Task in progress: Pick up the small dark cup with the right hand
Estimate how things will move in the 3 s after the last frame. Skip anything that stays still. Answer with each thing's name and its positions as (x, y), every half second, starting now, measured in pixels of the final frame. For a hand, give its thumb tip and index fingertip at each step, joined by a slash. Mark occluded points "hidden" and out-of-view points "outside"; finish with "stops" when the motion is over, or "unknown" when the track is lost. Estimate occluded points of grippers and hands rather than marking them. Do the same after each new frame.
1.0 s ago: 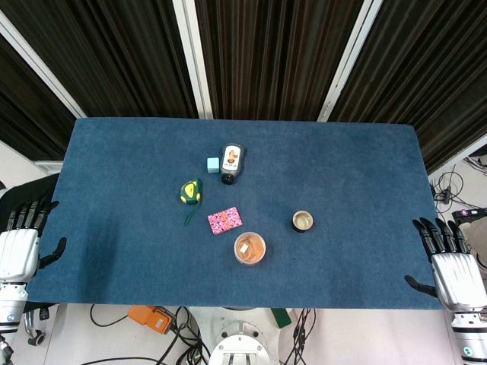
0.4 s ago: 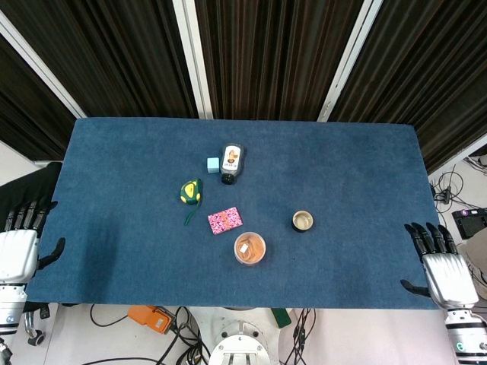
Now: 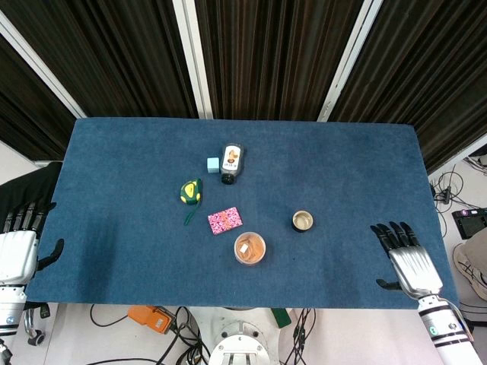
small dark cup: (303, 221) (303, 221) (303, 221) (303, 222) (302, 224) (303, 224) (309, 194)
right robot hand: (377, 281)/(371, 227) (334, 246)/(324, 201) (307, 240)/(296, 205) (299, 238)/(290, 209) (296, 239)/(290, 215) (297, 236)/(292, 217) (299, 205)/(297, 191)

